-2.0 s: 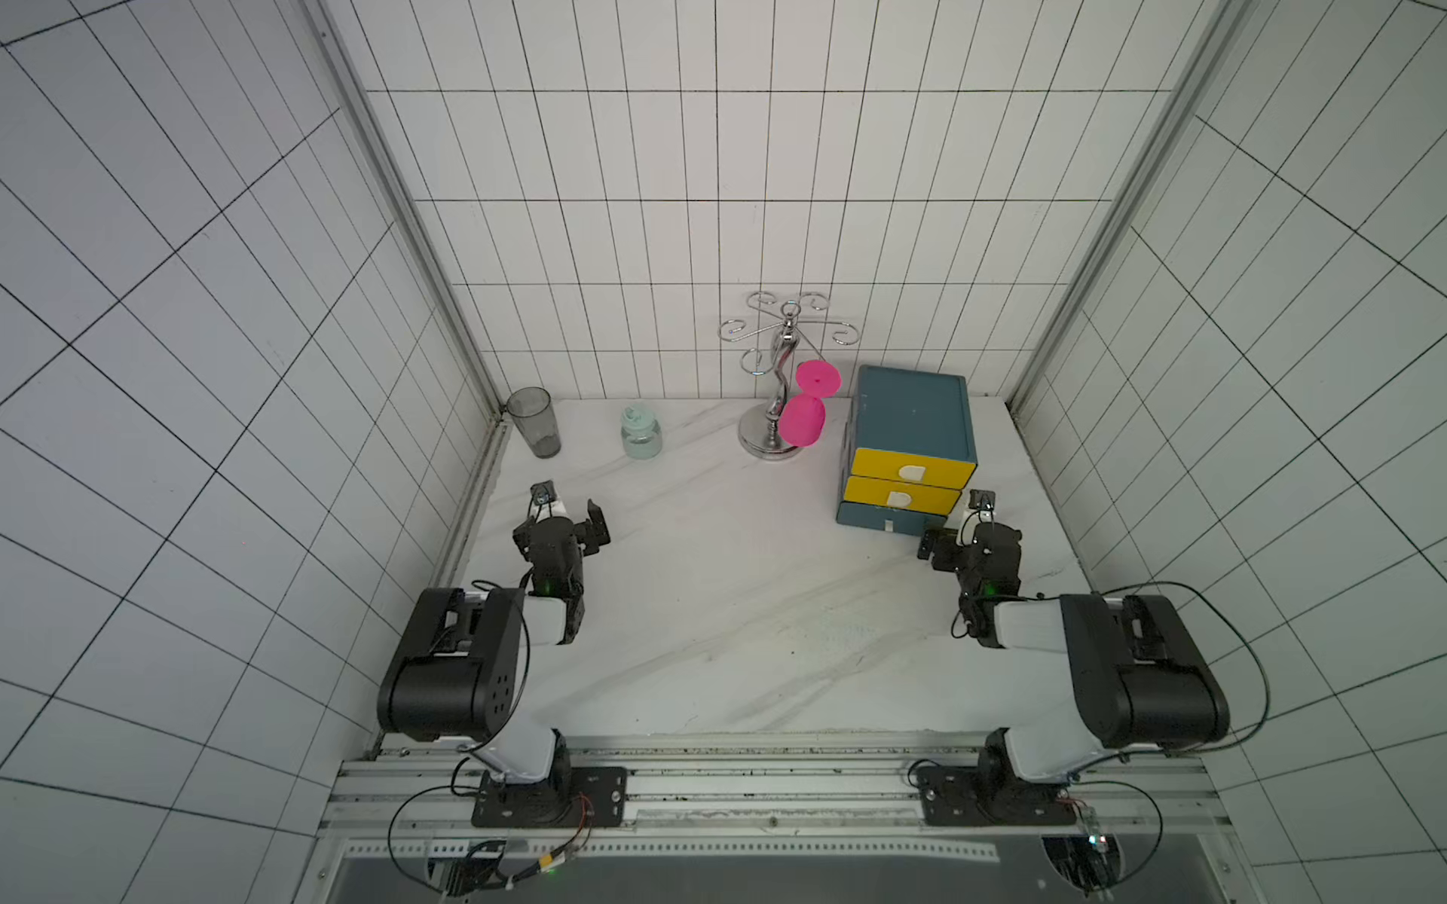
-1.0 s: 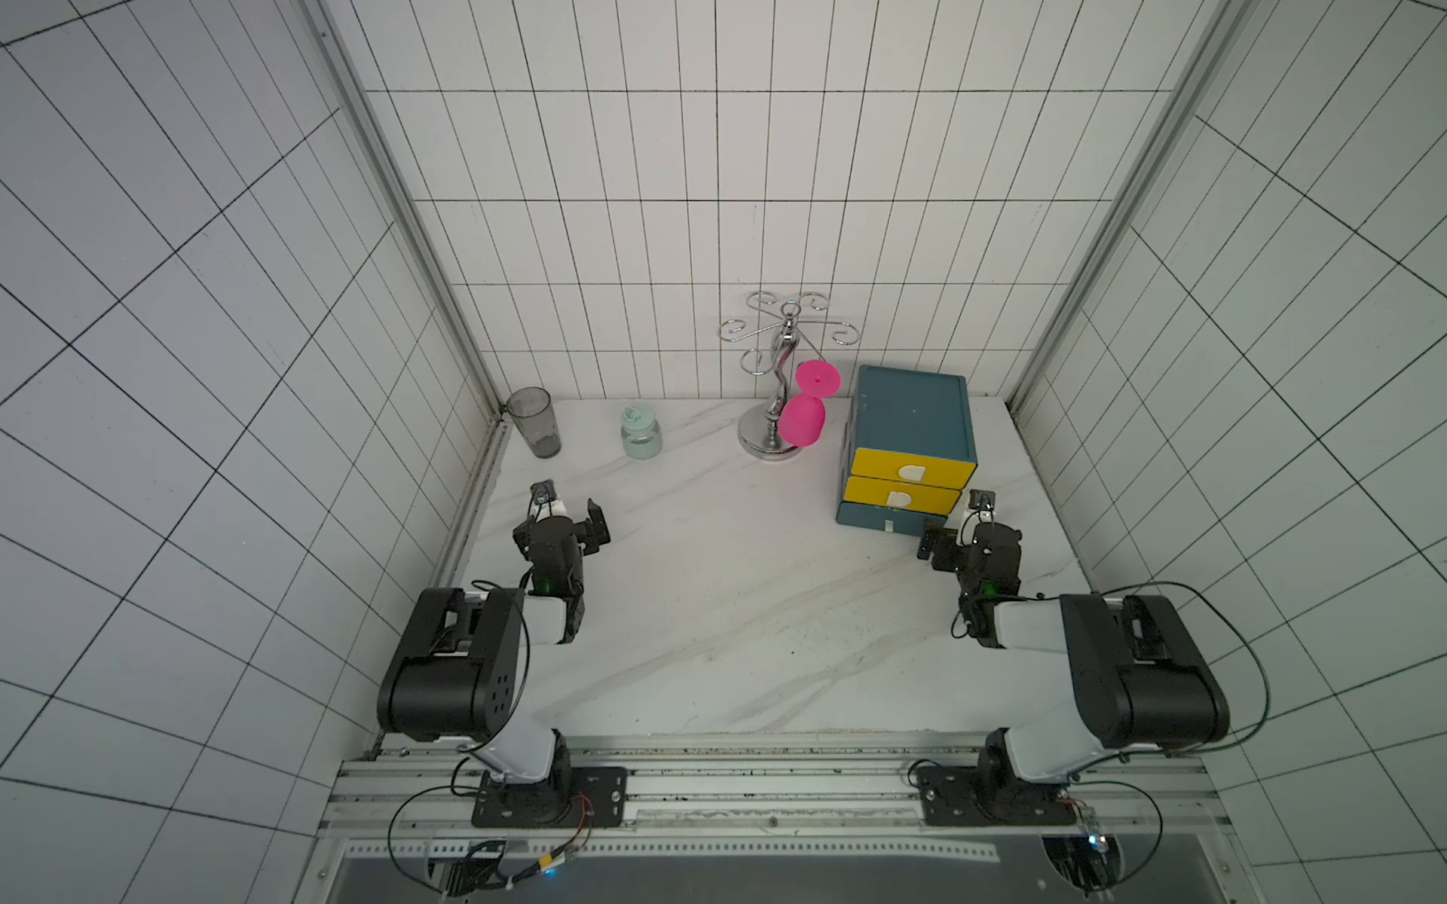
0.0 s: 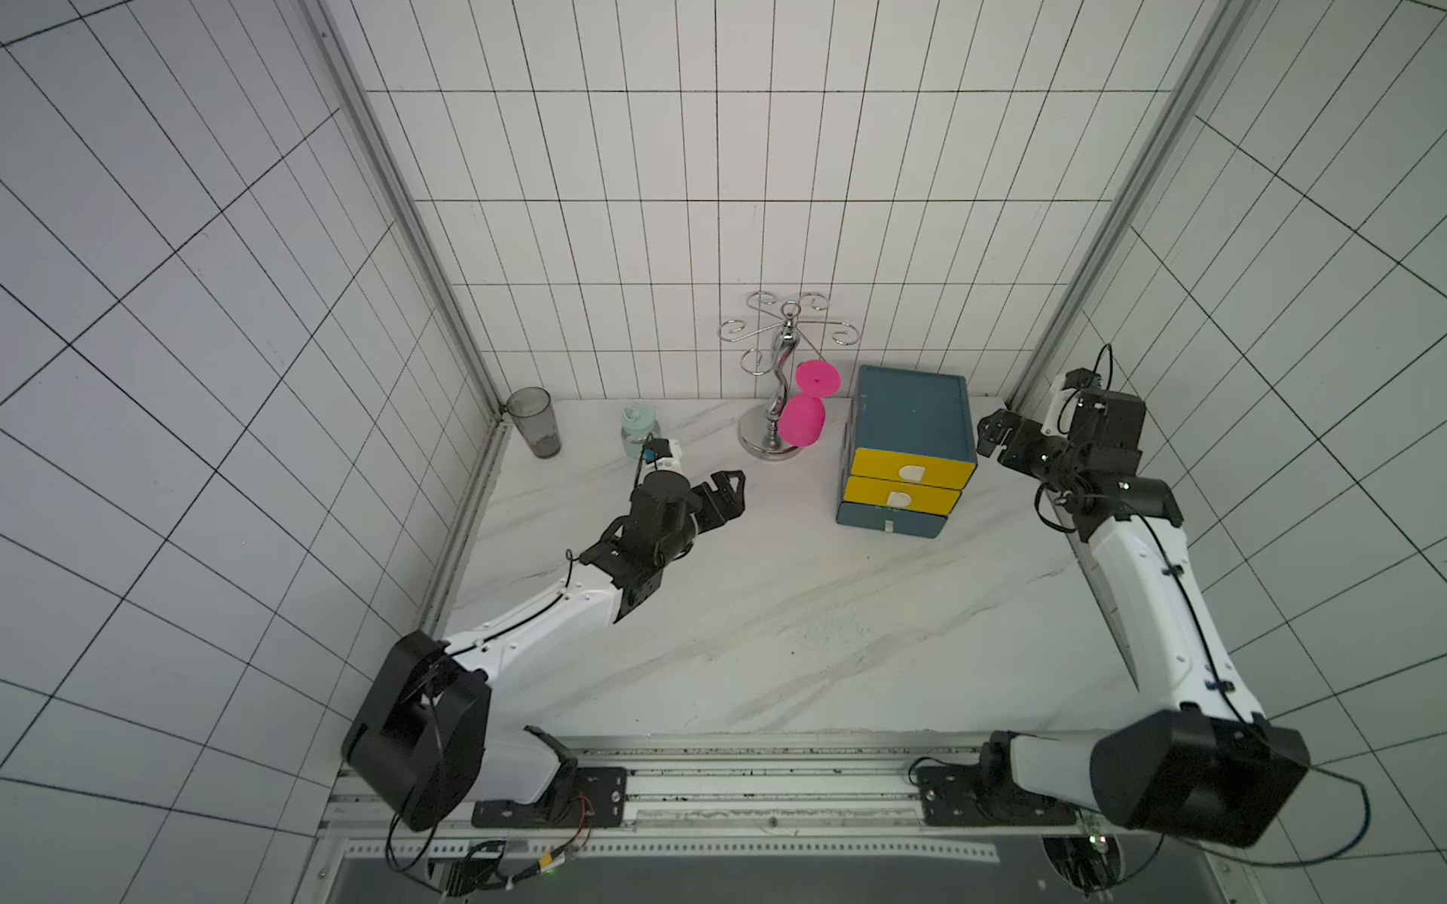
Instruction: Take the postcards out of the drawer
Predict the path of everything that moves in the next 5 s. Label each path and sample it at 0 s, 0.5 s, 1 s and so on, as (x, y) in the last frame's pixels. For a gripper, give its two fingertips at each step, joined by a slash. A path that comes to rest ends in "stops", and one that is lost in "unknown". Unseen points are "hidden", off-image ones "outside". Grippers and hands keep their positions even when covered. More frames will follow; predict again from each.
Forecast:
yellow drawer: (911, 441) (911, 441) (911, 441) (911, 441) (911, 441) (911, 441) (911, 441) (911, 441) (911, 441) (907, 466) (904, 488)
robot's left gripper: (699, 493)/(740, 475) (812, 493)/(841, 468) (871, 487)/(893, 469) (889, 480)/(908, 467) (894, 480)/(908, 467) (897, 481)/(910, 465) (904, 483)/(916, 466) (909, 478)/(919, 464) (909, 479)/(916, 469) (900, 505)/(907, 495) (895, 533)/(902, 523)
robot's right gripper: (983, 423)/(1040, 446) (963, 426)/(1000, 450) (959, 428)/(985, 450) (957, 433)/(977, 450) (953, 433)/(973, 450) stops

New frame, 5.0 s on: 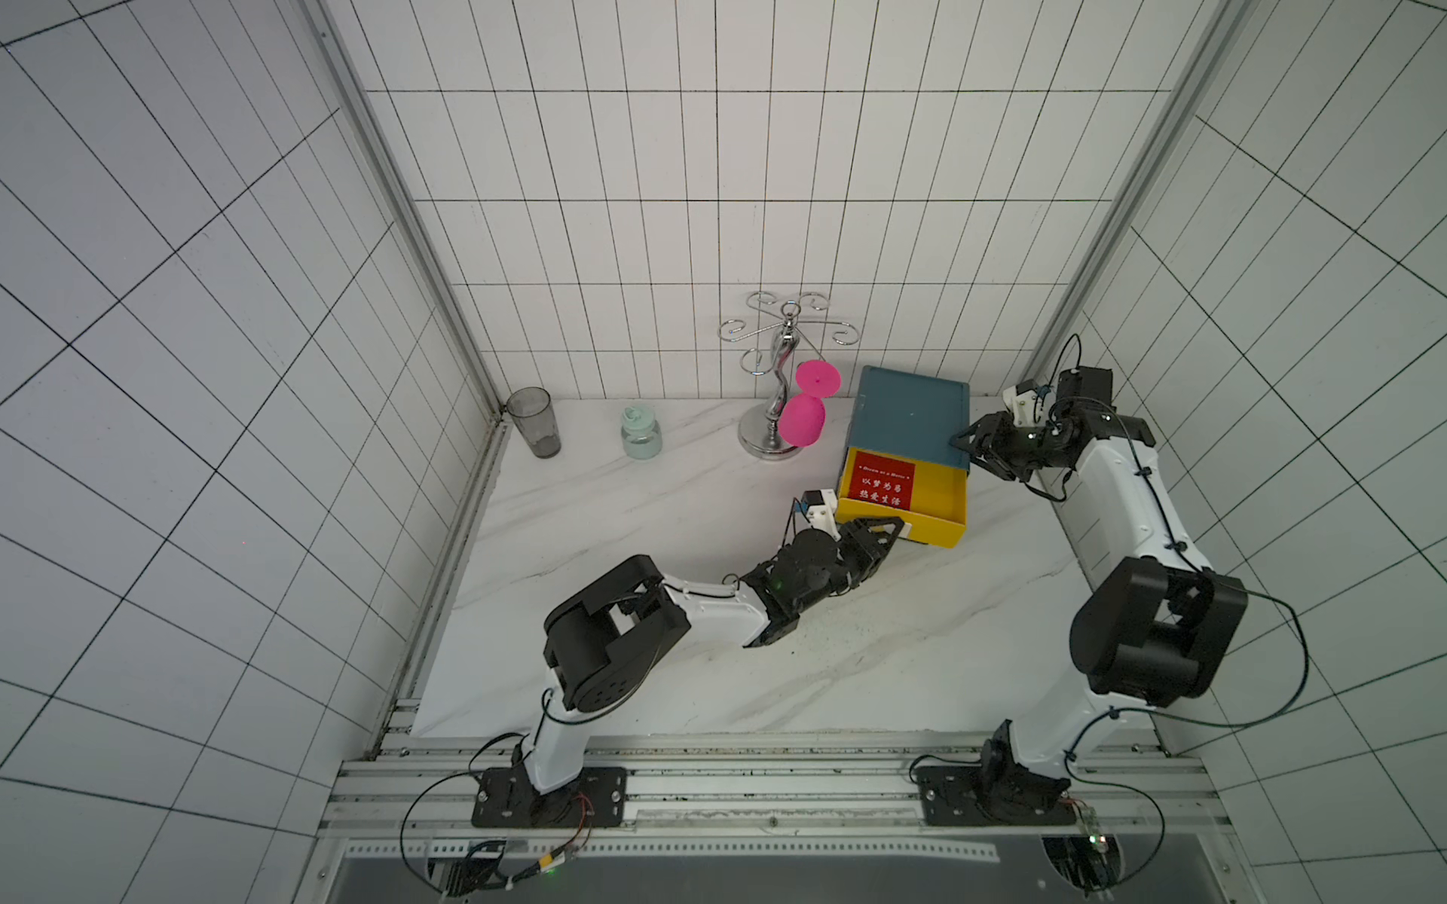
robot's left gripper: (895, 533)/(902, 523) (892, 544)/(900, 533) (884, 563)/(895, 551) (883, 542)/(907, 529) (886, 485)/(931, 489) (885, 482)/(931, 499) (878, 492)/(922, 516) (882, 489)/(925, 515) (886, 494)/(921, 518) (880, 494)/(915, 520) (878, 473)/(910, 503)

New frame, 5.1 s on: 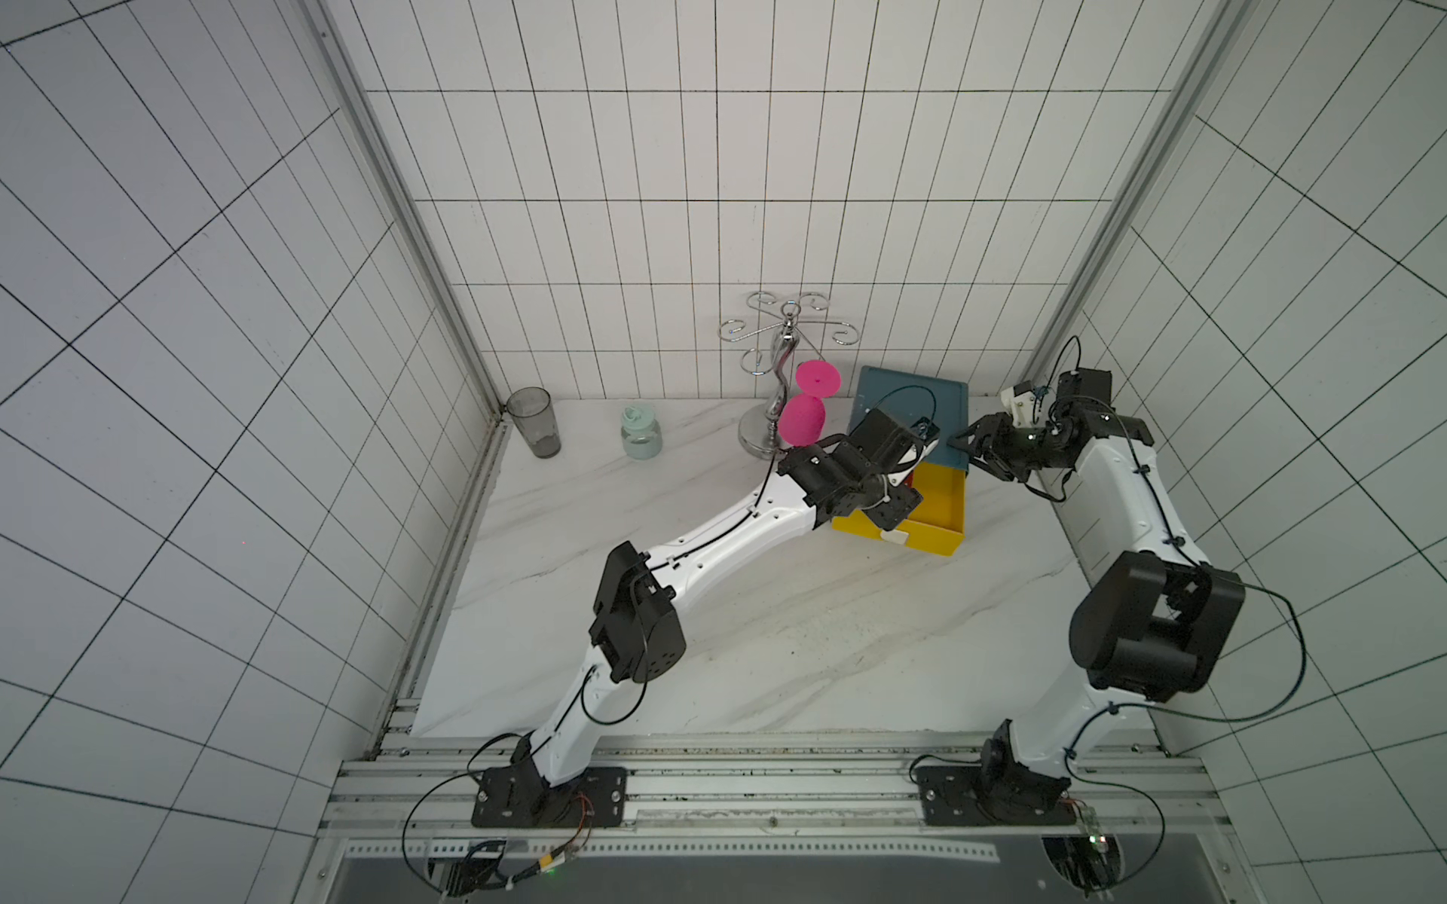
robot's left gripper: (880, 473)/(910, 503) (888, 473)/(911, 504) (892, 461)/(907, 495) (885, 448)/(895, 481) (884, 449)/(890, 476) (884, 457)/(890, 486) (884, 473)/(889, 506) (877, 455)/(888, 499) (881, 417)/(904, 464) (794, 427)/(829, 454) (794, 463)/(826, 481)
robot's right gripper: (949, 442)/(964, 457) (949, 442)/(964, 457) (948, 443)/(964, 457) (948, 442)/(963, 457) (948, 442)/(964, 457) (947, 443)/(963, 458) (948, 442)/(964, 457) (949, 442)/(965, 457) (962, 422)/(982, 438) (961, 421)/(989, 436) (892, 488)/(929, 502)

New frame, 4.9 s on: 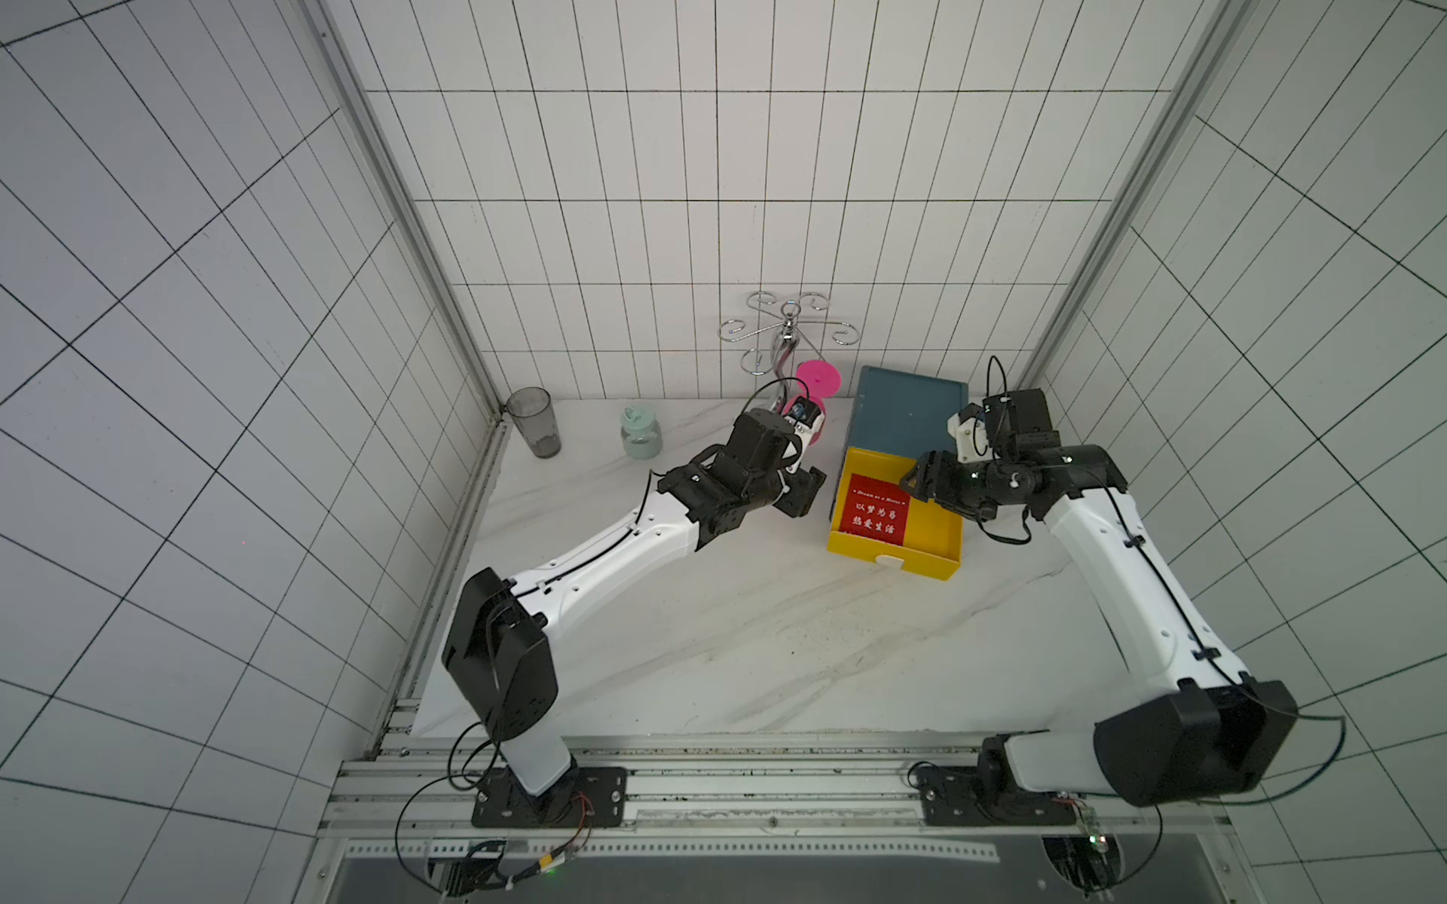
robot's left gripper: (790, 460)/(822, 478) (800, 474)/(832, 492) (801, 477)/(831, 494) (805, 480)/(835, 498) (815, 489)/(844, 506) (819, 495)/(847, 511) (823, 494)/(852, 509) (826, 494)/(854, 507) (825, 491)/(855, 505) (819, 483)/(849, 495) (817, 475)/(848, 486)
robot's right gripper: (900, 484)/(935, 498) (877, 493)/(923, 510) (870, 494)/(914, 513) (864, 485)/(904, 505) (860, 482)/(898, 502) (857, 481)/(892, 500) (858, 477)/(892, 495) (865, 466)/(894, 486) (868, 459)/(890, 477) (869, 467)/(886, 482) (872, 472)/(881, 480)

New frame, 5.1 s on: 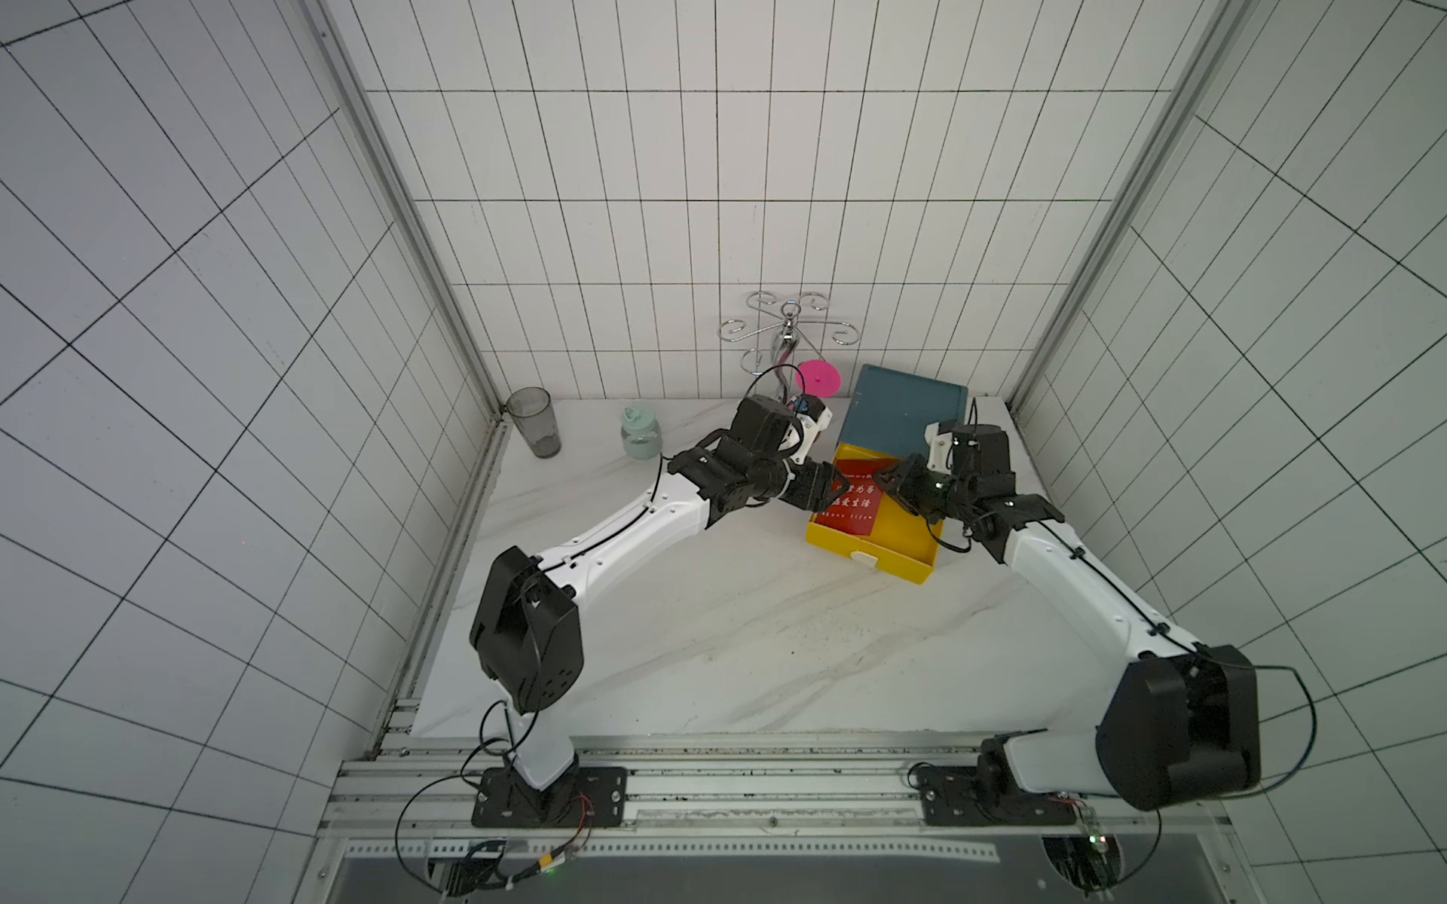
red postcard: (852, 497) (860, 497) (868, 480) (873, 460) (859, 469) (843, 482) (822, 498) (815, 507) (809, 512) (804, 516) (765, 531)
robot's left gripper: (817, 475)/(847, 486) (797, 465)/(828, 474) (773, 454)/(805, 461) (758, 443)/(788, 448) (747, 457)/(770, 458) (754, 475)/(771, 475) (769, 463)/(779, 460) (785, 466)/(792, 460) (787, 470)/(791, 467) (785, 476)/(785, 476) (751, 480)/(751, 480)
robot's right gripper: (873, 474)/(879, 480) (880, 477)/(881, 478) (886, 458)/(887, 459) (902, 433)/(903, 434) (898, 429)/(899, 430) (863, 453)/(863, 453) (842, 469)/(843, 470) (836, 478)/(837, 479) (831, 481)/(831, 481) (823, 487)/(824, 488) (826, 492)/(838, 508)

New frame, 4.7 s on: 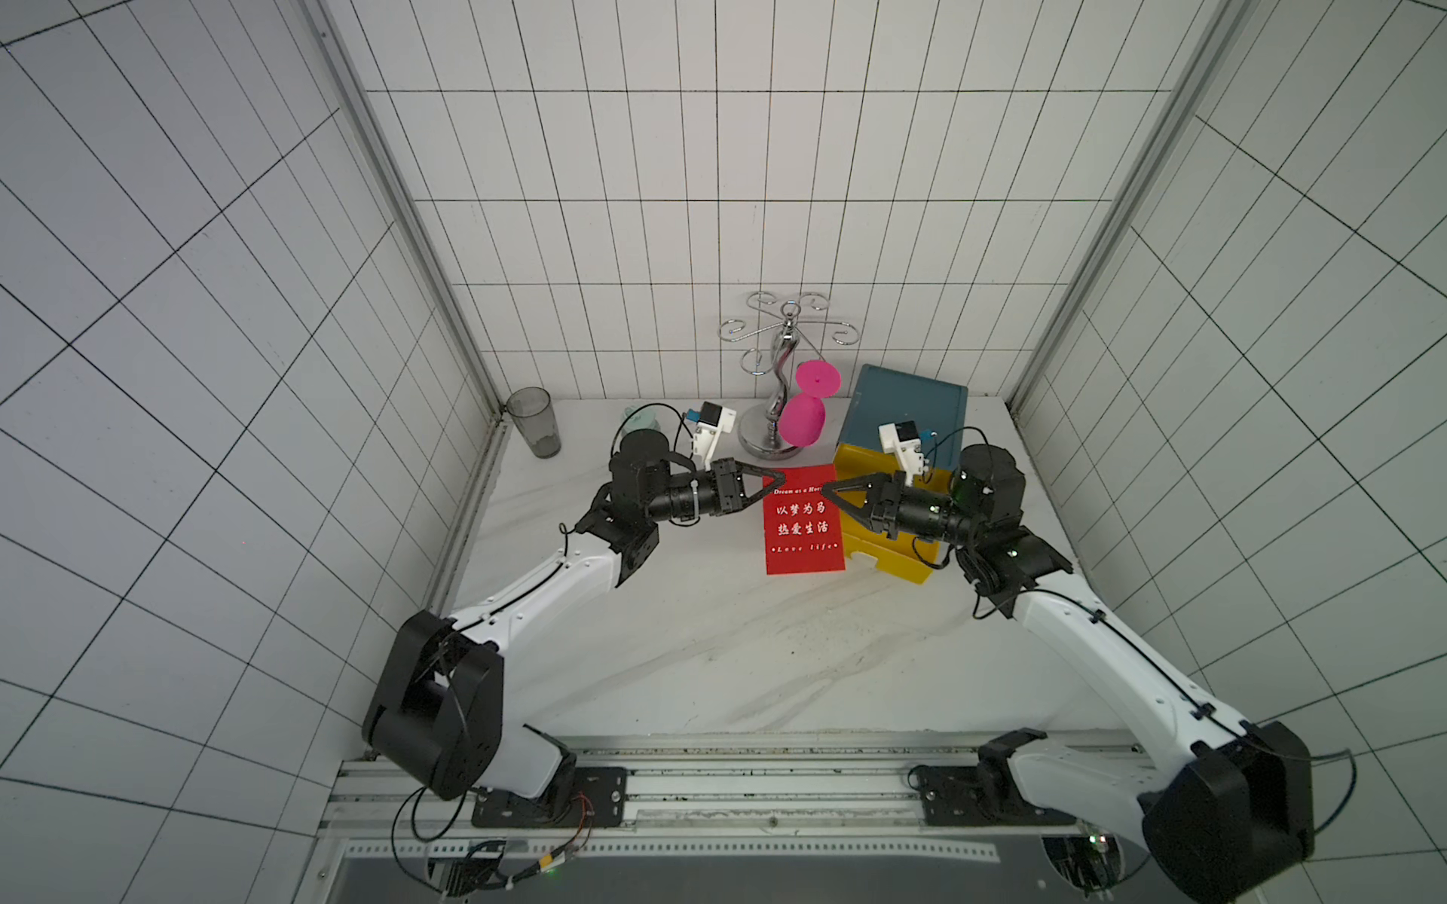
red postcard: (803, 520) (732, 540) (700, 588) (684, 606) stops
robot's left gripper: (782, 477)/(782, 477) (718, 500)/(718, 500) (688, 558)/(688, 558) (680, 566)/(680, 566) (671, 575)/(674, 575) (661, 578)/(669, 577) (650, 581)/(664, 578) (670, 545)/(690, 545) (633, 613)/(657, 604) (640, 638)/(662, 624) (649, 635)/(671, 622)
robot's right gripper: (821, 488)/(823, 491) (859, 475)/(871, 493) (890, 464)/(900, 482) (897, 464)/(906, 481) (904, 465)/(913, 482) (907, 469)/(916, 486) (909, 469)/(918, 486) (932, 453)/(948, 473) (936, 459)/(955, 478) stops

